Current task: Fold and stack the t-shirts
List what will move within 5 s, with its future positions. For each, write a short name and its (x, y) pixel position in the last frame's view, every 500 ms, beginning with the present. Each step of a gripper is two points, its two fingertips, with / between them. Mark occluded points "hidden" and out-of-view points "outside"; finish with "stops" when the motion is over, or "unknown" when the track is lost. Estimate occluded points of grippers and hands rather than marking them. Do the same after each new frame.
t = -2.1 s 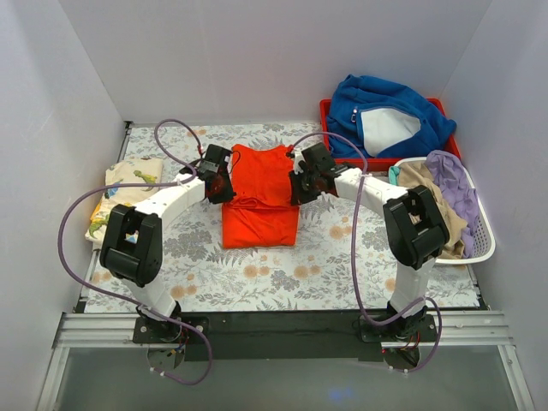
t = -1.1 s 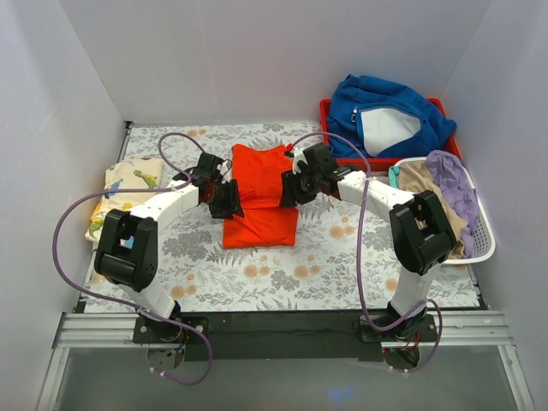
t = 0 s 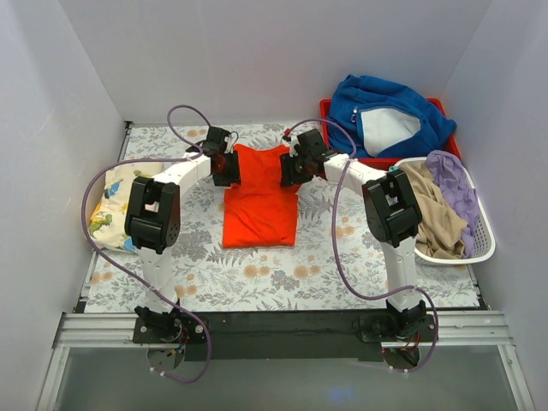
robot's left gripper: (230, 185)/(239, 183) (224, 191)/(233, 189) (220, 244)/(229, 239) (222, 246)/(228, 242) (223, 242)/(226, 240) (224, 242)/(225, 241) (220, 240)/(221, 239) (216, 241)/(218, 240) (211, 242)/(220, 235) (218, 238)/(227, 231) (226, 237)/(234, 230)
robot's right gripper: (282, 185)/(291, 182) (291, 194)/(300, 191) (297, 238)/(306, 237) (292, 236)/(299, 236) (291, 240)/(297, 241) (291, 242)/(291, 242) (296, 239)/(296, 239) (308, 235)/(308, 235) (307, 238)/(317, 235) (293, 237)/(302, 237) (285, 236)/(292, 237)

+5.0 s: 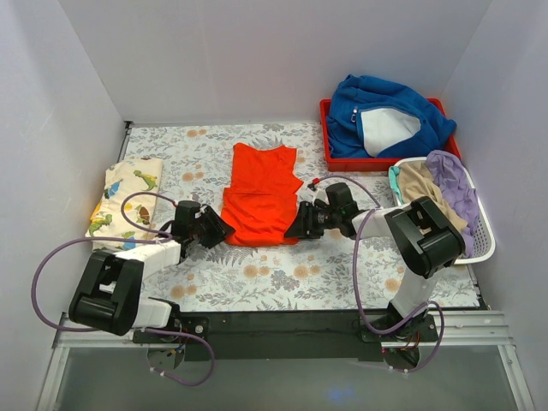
red t-shirt: (261, 197) (261, 201) (262, 213) (266, 215) (266, 204) (263, 186) stops
robot's left gripper: (227, 237)/(234, 230) (232, 238)/(234, 237) (230, 254)/(232, 252) (231, 234)/(233, 232) (239, 205)/(241, 203) (238, 176)/(240, 175) (237, 148)/(244, 143) (238, 153)/(246, 148) (252, 163)/(258, 160) (246, 142)/(253, 140) (247, 171)/(253, 168)
robot's right gripper: (284, 236)/(292, 237) (287, 239)/(287, 239) (299, 247)/(299, 247) (302, 240)/(302, 240) (293, 198)/(293, 198) (294, 179)/(298, 180) (291, 166)/(298, 166) (258, 183)/(264, 182) (280, 170)/(288, 169) (286, 168)/(294, 166) (275, 169)/(284, 166)

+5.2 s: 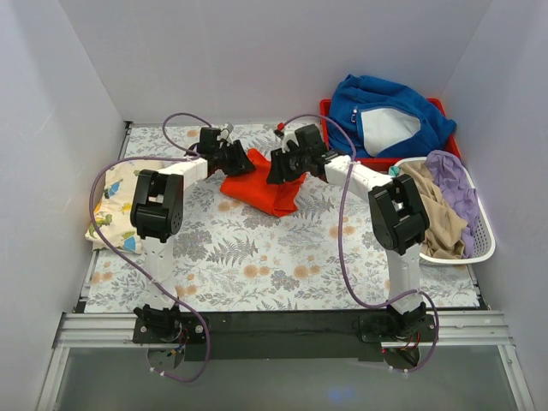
red t-shirt: (263, 182) (263, 183) (263, 184) (283, 209) (303, 232) (303, 233) (303, 233) (300, 231) (293, 229) (289, 227) (289, 227)
robot's left gripper: (248, 170)/(255, 168) (249, 152)/(256, 150) (238, 158)/(245, 157) (231, 192)/(238, 189) (235, 183)/(243, 180) (247, 202)/(255, 200) (261, 212)/(268, 210) (268, 225)/(275, 223) (265, 242)/(271, 239) (249, 218)/(261, 215) (240, 215)/(265, 208)
robot's right gripper: (268, 181)/(276, 178) (266, 195)/(273, 193) (269, 197)/(277, 194) (295, 229)/(303, 224) (313, 248)/(322, 241) (328, 228)/(342, 224) (347, 235)/(366, 236) (328, 239)/(346, 240) (305, 221)/(321, 218) (319, 197)/(339, 194) (329, 220)/(349, 217)

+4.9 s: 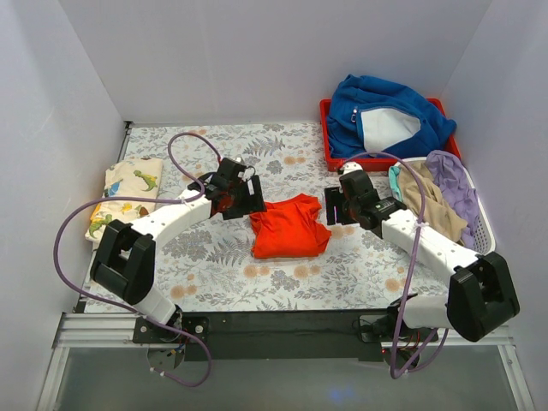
robot's left gripper: (242, 215)/(265, 209) (240, 196)/(266, 189) (236, 178)/(262, 173) (234, 215)/(259, 209) (245, 217)/(269, 211) (257, 225)/(267, 222) (258, 232)/(260, 231) (245, 224)/(250, 223) (249, 208)/(257, 205) (254, 209)/(262, 207) (255, 207)/(266, 204)
robot's right gripper: (328, 216)/(348, 213) (328, 215)/(348, 212) (326, 213)/(347, 209) (320, 231)/(340, 229) (309, 233)/(327, 231) (306, 226)/(312, 225) (312, 222)/(312, 222) (323, 221)/(325, 221) (314, 207)/(319, 207) (308, 208)/(315, 209) (307, 208)/(314, 209)

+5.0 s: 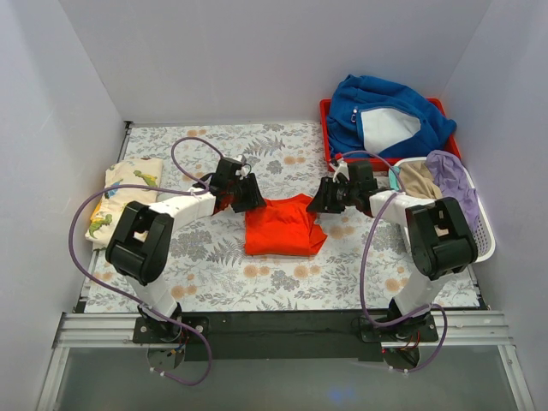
red t-shirt: (283, 226) (283, 225) (283, 220) (281, 217) (281, 215) (280, 215) (278, 219) (280, 221) (280, 221) (284, 221) (304, 219)
robot's left gripper: (255, 207)/(266, 204) (260, 207)/(261, 206) (248, 198)/(251, 197) (245, 199)/(255, 195) (242, 228)/(252, 223) (252, 224)/(261, 220) (246, 227)/(248, 226) (240, 224)/(250, 217) (241, 209)/(256, 200) (245, 223)/(263, 213) (285, 216)/(287, 215)
robot's right gripper: (307, 208)/(314, 209) (309, 201)/(309, 201) (306, 187)/(311, 187) (310, 193)/(318, 192) (309, 218)/(318, 217) (298, 225)/(299, 225) (308, 225)/(308, 225) (312, 226)/(323, 224) (316, 217)/(328, 215) stops

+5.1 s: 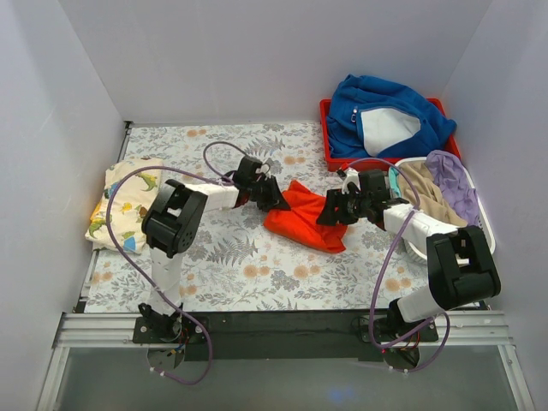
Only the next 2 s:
red t-shirt: (307, 218) (246, 138) (178, 136) (174, 145) (174, 145)
robot's left gripper: (287, 209)/(289, 208) (233, 106)/(235, 105) (161, 126)/(163, 126) (130, 141)/(150, 128) (211, 142)/(233, 134)

